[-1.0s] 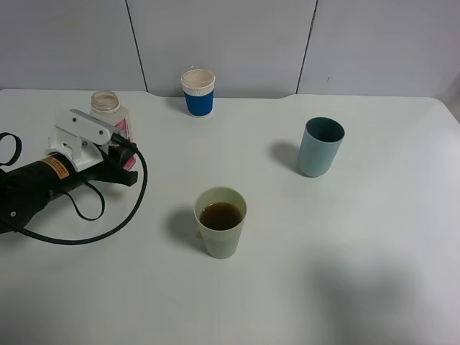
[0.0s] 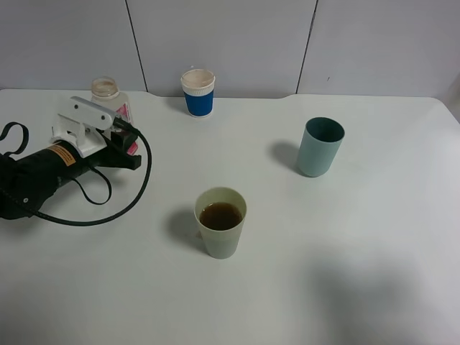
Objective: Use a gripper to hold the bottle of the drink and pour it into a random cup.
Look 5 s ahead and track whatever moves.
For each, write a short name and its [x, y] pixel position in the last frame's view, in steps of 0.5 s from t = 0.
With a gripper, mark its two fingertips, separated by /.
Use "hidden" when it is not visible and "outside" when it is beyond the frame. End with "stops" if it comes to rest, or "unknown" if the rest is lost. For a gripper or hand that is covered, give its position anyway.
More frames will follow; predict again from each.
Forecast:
clear bottle with pink label: [115, 121] [117, 117] [122, 116] [126, 117] [128, 121] stops
gripper: [134, 132]/[101, 126] [136, 128]/[104, 121] [140, 127]/[109, 120] [144, 128]/[112, 121] [146, 131]/[114, 124] [147, 133]/[115, 127] [148, 129]/[113, 123] [151, 121]/[109, 116] [152, 117]/[107, 112] outside outside

